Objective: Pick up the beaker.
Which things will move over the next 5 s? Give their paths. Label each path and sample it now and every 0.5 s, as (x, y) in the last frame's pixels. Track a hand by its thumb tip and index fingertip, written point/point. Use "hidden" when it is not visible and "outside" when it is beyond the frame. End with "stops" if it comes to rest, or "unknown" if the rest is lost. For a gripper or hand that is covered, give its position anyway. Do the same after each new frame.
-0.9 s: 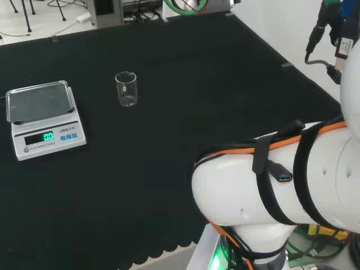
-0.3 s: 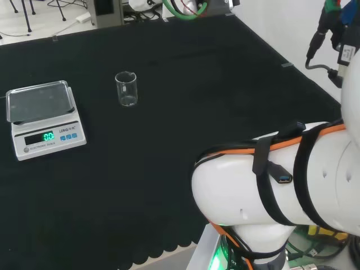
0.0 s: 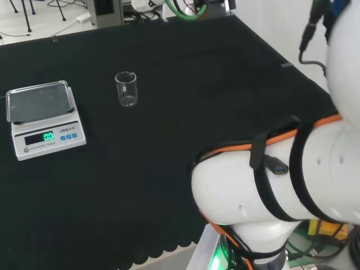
clear glass beaker: (127, 89) (127, 89) (127, 89) (127, 89) (127, 89) (127, 89) (127, 89) (127, 88) (130, 89) (119, 78) (103, 64)
white robot hand: outside (141, 31)/(157, 0) (139, 36)/(153, 1) (134, 48)/(143, 10) (117, 69)/(121, 34) (110, 67)/(112, 30) (113, 81)/(115, 48) (119, 92)/(120, 66) (123, 98)/(127, 76) (111, 89)/(116, 66) (97, 75)/(101, 52)

